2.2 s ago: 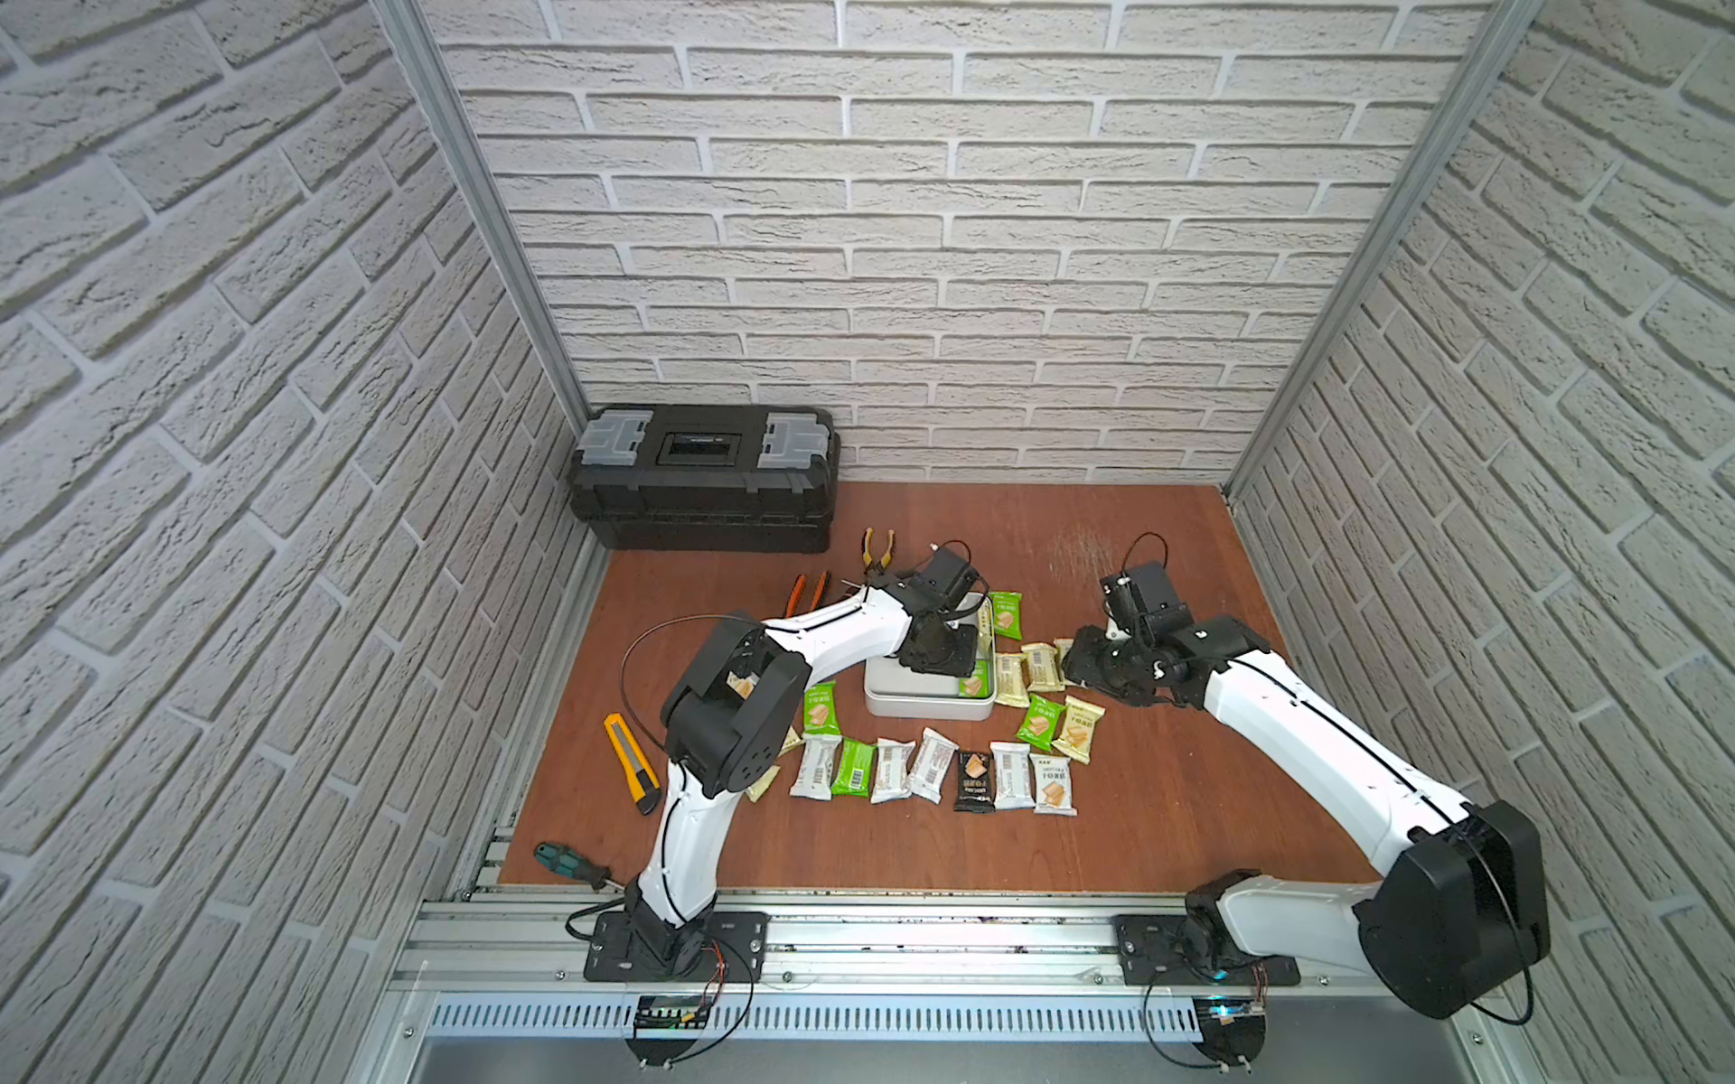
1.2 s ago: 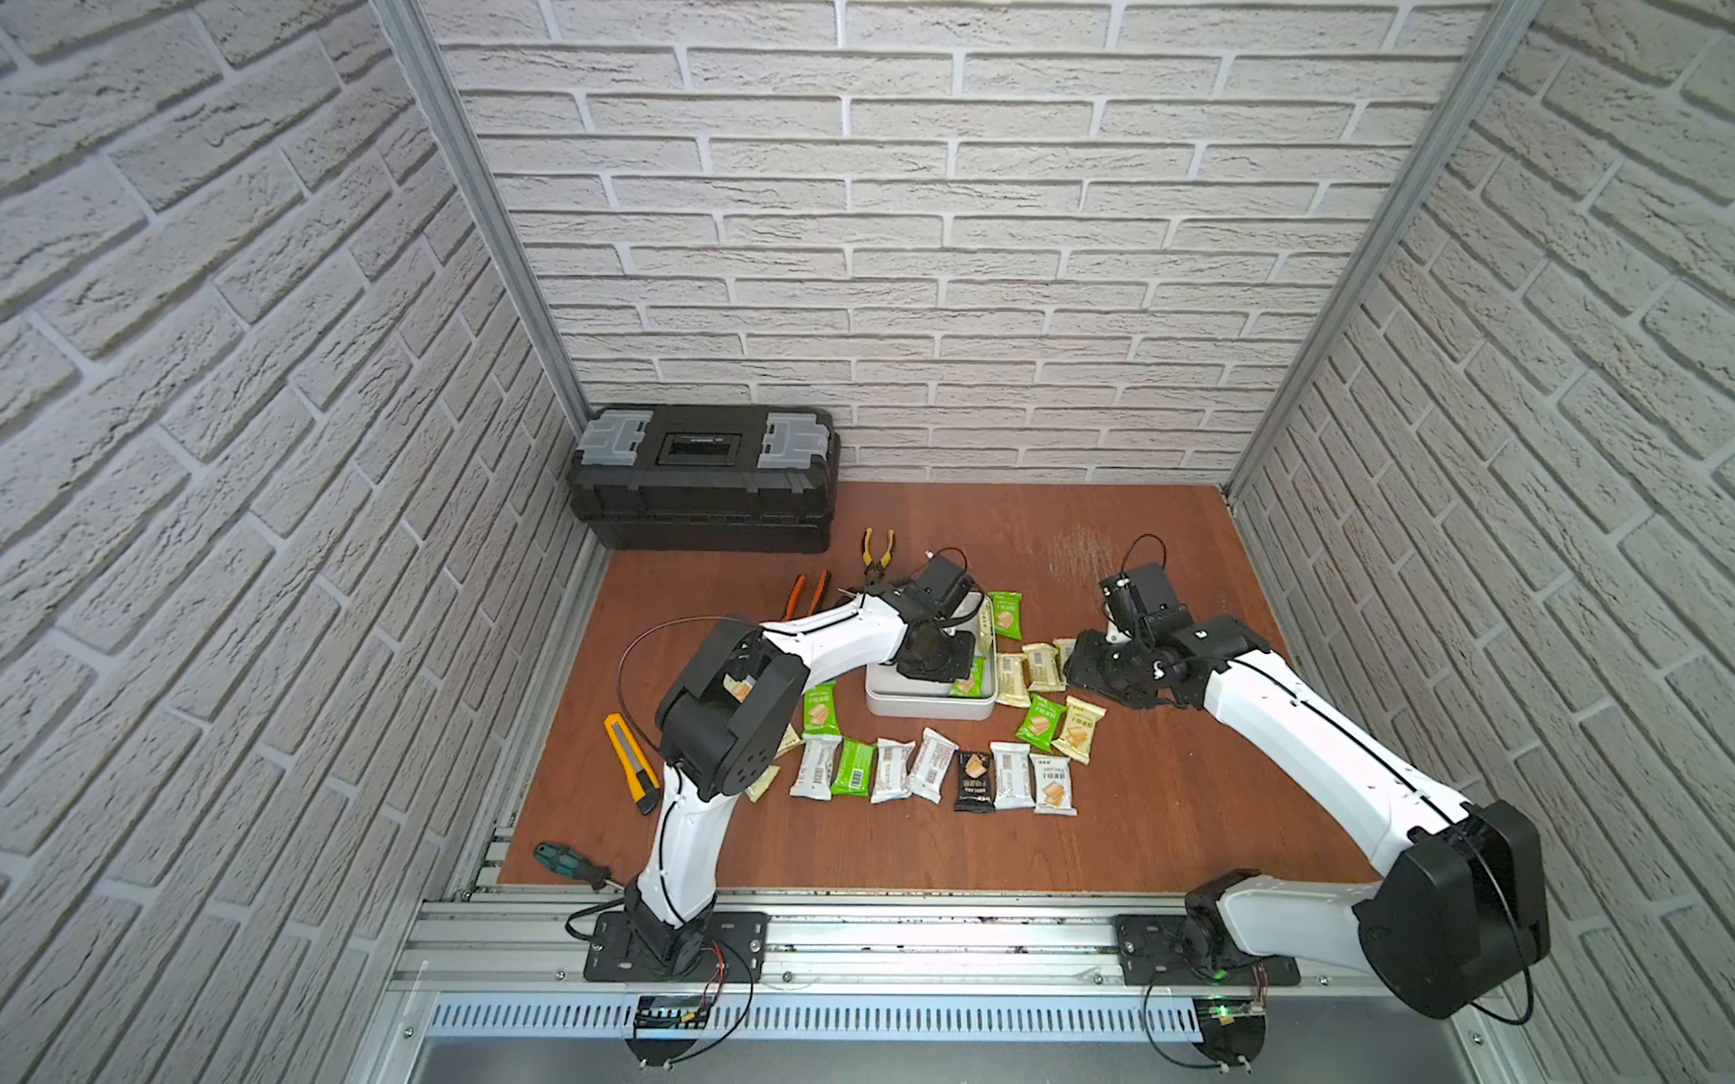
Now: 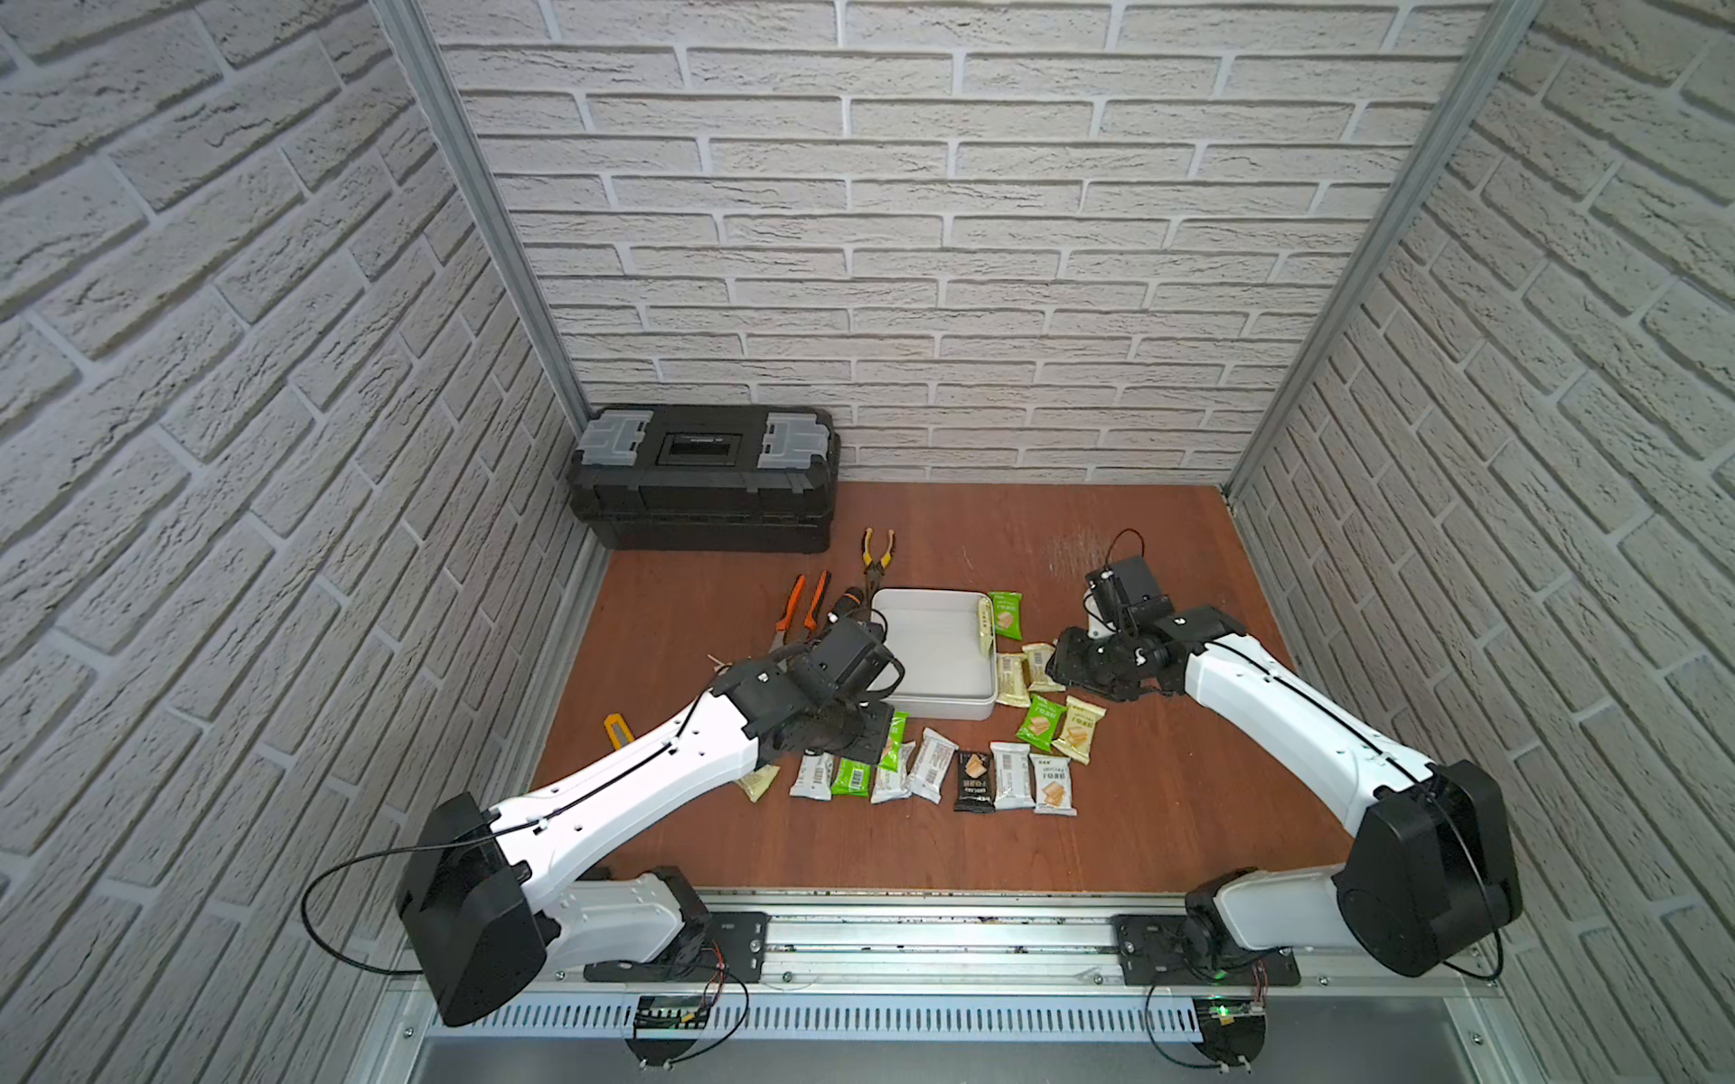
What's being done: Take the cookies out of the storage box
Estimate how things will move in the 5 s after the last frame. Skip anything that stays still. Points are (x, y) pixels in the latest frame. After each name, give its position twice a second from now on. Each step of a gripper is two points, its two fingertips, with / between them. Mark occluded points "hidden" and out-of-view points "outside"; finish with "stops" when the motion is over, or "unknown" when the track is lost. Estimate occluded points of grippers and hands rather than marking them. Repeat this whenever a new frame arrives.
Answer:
green cookie packet: (892, 743) (865, 816) (850, 835) stops
robot's left gripper: (875, 737)/(877, 737) (852, 807)/(854, 808) (824, 821)/(851, 831) (798, 704)/(845, 702) (777, 687)/(817, 667) stops
robot's right gripper: (1048, 669)/(1077, 679) (1045, 661)/(1074, 670) (1045, 662)/(1074, 670) (999, 645)/(1032, 650) (951, 626)/(981, 627) (948, 618)/(975, 616) (959, 623)/(986, 619) (933, 630)/(958, 627) (936, 620)/(969, 619) (952, 619)/(986, 619) (950, 628)/(983, 628)

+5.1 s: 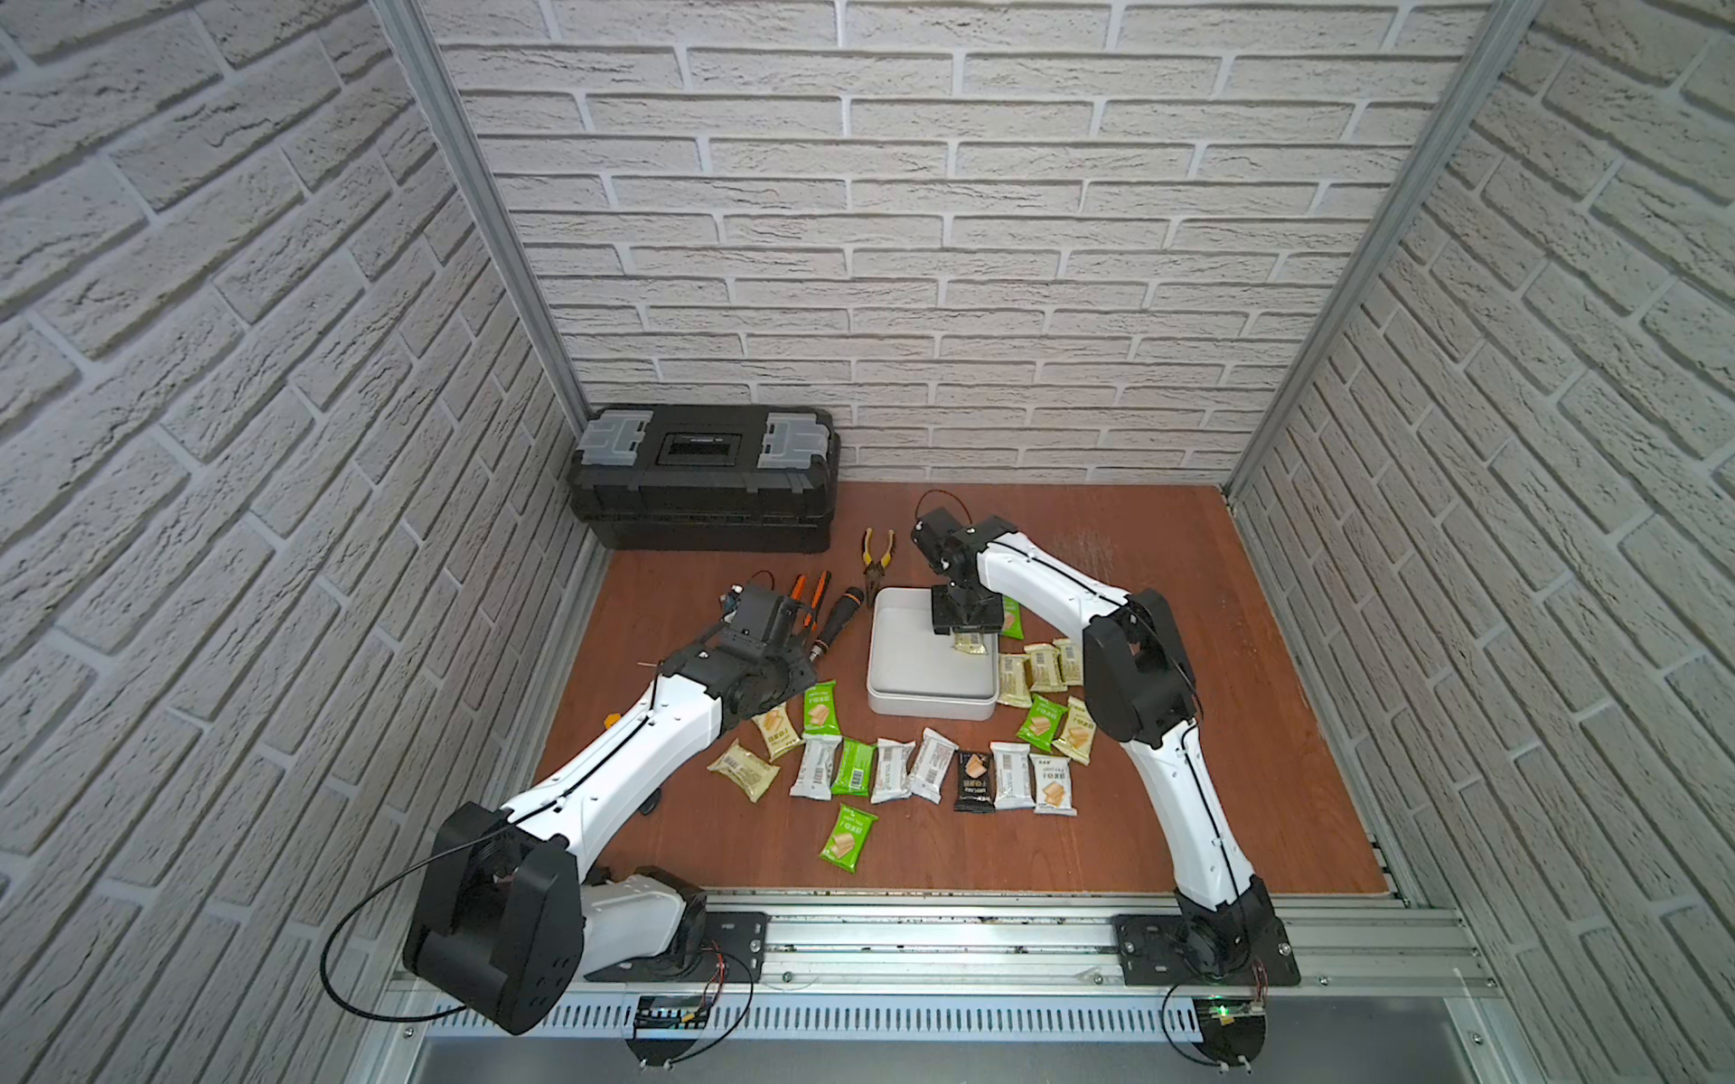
pale yellow cookie packet: (968, 640) (959, 640) (955, 637) (969, 629) (1011, 615) (1030, 623) stops
robot's left gripper: (780, 682)/(803, 668) (780, 682)/(803, 668) (780, 681)/(802, 668) (774, 677)/(797, 663) (766, 674)/(787, 661) (743, 682)/(765, 667) (729, 680)/(755, 664) (639, 681)/(695, 651) (597, 681)/(659, 655) (627, 666)/(689, 656) (667, 640)/(726, 640)
robot's right gripper: (950, 630)/(981, 630) (943, 631)/(970, 631) (946, 630)/(966, 631) (944, 615)/(959, 615) (1002, 603)/(1018, 604) (1023, 619)/(1038, 620) (1035, 615)/(1069, 618) (1119, 628)/(1162, 635) (1123, 613)/(1171, 615) (1110, 631)/(1163, 630) (1105, 626)/(1168, 626)

